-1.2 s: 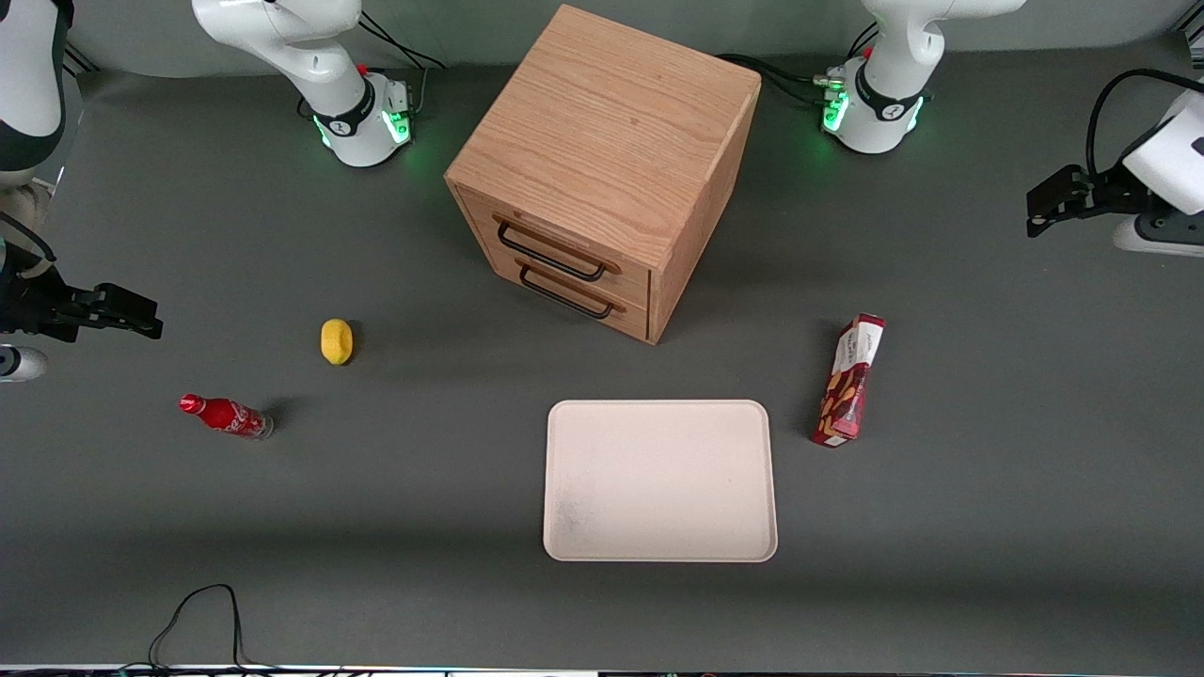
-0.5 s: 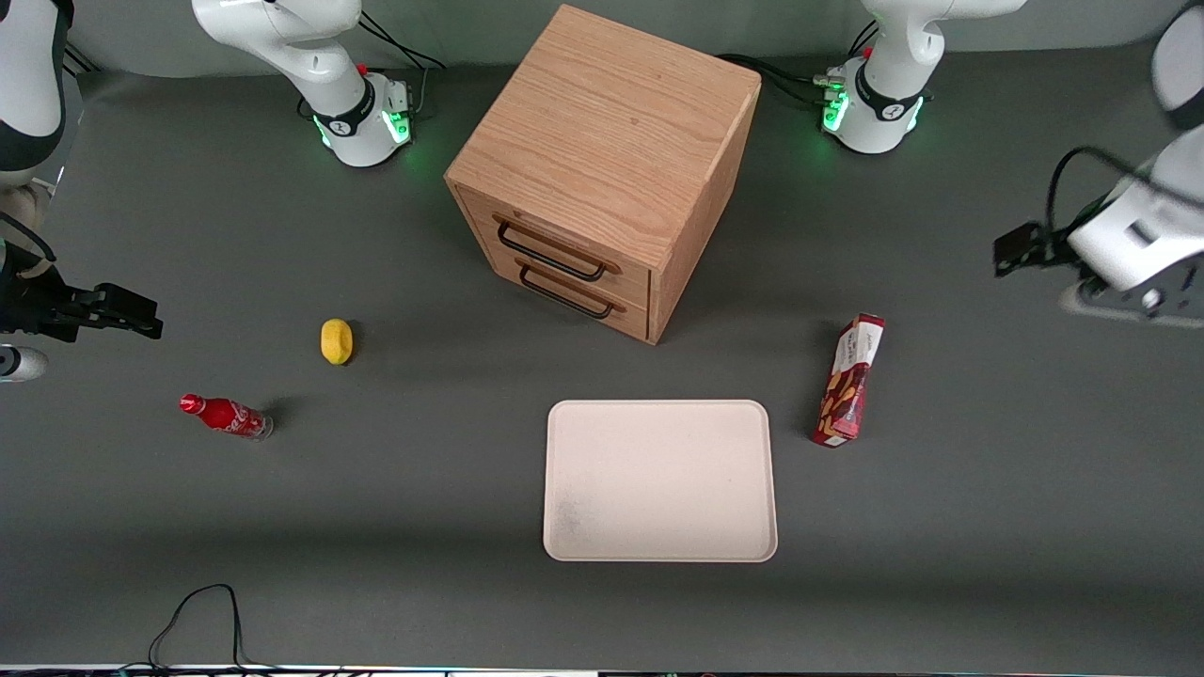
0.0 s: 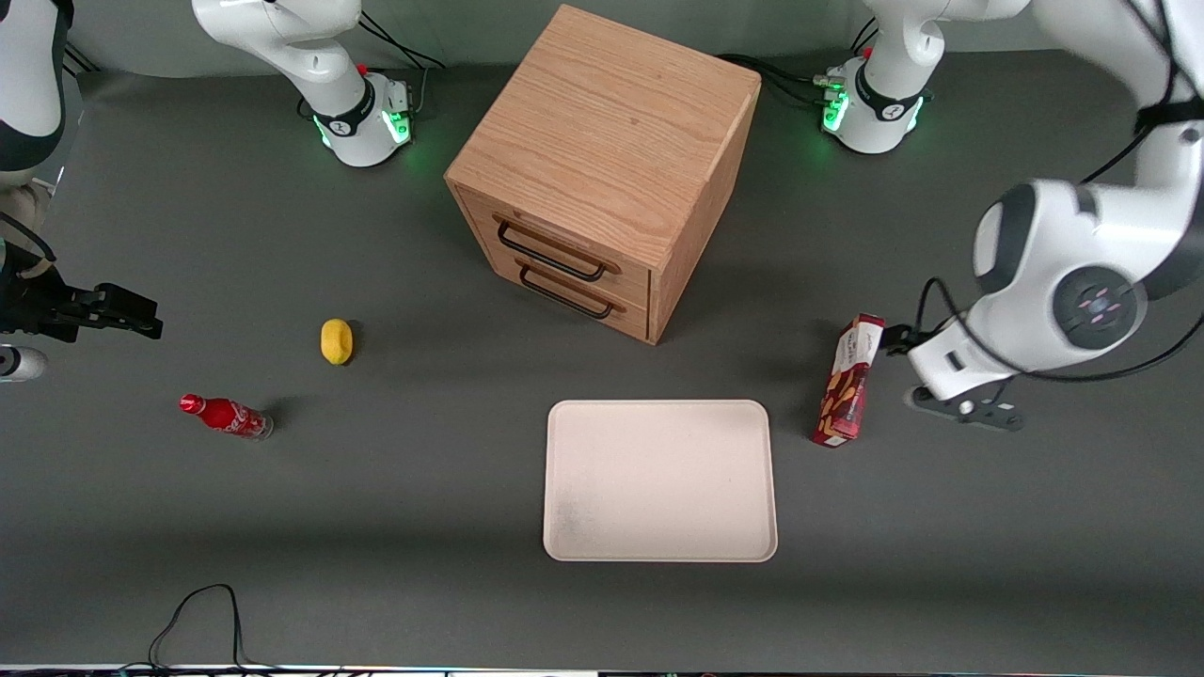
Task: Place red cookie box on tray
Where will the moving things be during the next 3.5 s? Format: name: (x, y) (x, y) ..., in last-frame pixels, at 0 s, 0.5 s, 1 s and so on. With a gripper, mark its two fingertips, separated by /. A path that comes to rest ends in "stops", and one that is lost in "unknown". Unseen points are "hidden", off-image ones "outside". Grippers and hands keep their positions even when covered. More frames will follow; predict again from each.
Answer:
red cookie box: (848, 380) (848, 380) (848, 380) (835, 391) (815, 407) (794, 424) (773, 443) (752, 462)
right gripper: (884, 350)/(886, 331) (875, 364)/(864, 349) (865, 378)/(841, 368) (849, 394)/(820, 385) (830, 411)/(798, 403) (811, 427)/(777, 421) (790, 443)/(757, 438) (769, 459)/(737, 456)

